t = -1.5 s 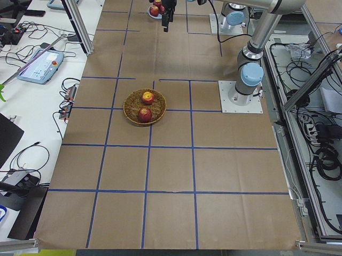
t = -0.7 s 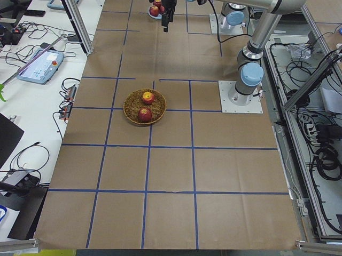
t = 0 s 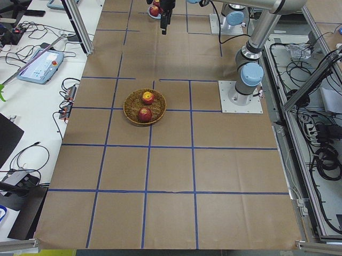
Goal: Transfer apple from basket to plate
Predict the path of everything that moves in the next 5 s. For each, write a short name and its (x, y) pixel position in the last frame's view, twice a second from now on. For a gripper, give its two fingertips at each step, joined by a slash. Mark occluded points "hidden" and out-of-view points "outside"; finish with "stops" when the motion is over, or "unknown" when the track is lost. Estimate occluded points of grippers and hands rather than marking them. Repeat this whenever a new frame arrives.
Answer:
red and yellow apple: (148, 98) (148, 98) (148, 98) (148, 98) (148, 98) (149, 98) (148, 98) (147, 96) (147, 87) (149, 69) (152, 59)
robot's left gripper: (164, 35)/(168, 25) (163, 41)/(167, 31) (160, 67)/(163, 56) (149, 86)/(154, 76) (144, 96)/(148, 86) (144, 101)/(148, 90) (145, 103)/(150, 92) (145, 104)/(148, 95) (141, 93)/(143, 87) (141, 65)/(142, 59) (148, 53)/(149, 48)

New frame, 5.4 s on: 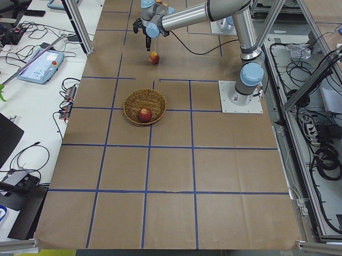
robot's left gripper: (149, 51)/(149, 45) (148, 52)/(148, 45) (150, 55)/(153, 47) (149, 54)/(156, 47) (149, 54)/(157, 47) (148, 55)/(157, 50) (148, 57)/(158, 52) (145, 52)/(156, 48) (145, 48)/(155, 42) (153, 50)/(161, 41) (158, 52)/(163, 41)
robot's right gripper: outside outside outside outside outside outside outside outside outside (161, 6)/outside (156, 23)/(157, 16)

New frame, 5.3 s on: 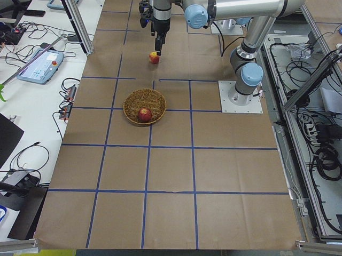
red and yellow apple: (154, 58) (154, 58) (154, 58) (153, 54) (150, 37) hidden hidden hidden hidden hidden hidden
robot's right gripper: (154, 36)/(156, 28) (152, 54)/(154, 46) (154, 62)/(156, 54) (155, 62)/(156, 56) (151, 48)/(152, 43) (149, 20)/(150, 14) (153, 2)/outside (160, 2)/outside (160, 4)/outside stops

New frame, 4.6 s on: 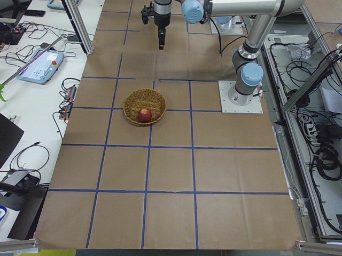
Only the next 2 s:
robot's right gripper: (159, 4)/(158, 0) (159, 4)/outside outside (160, 0)/outside outside

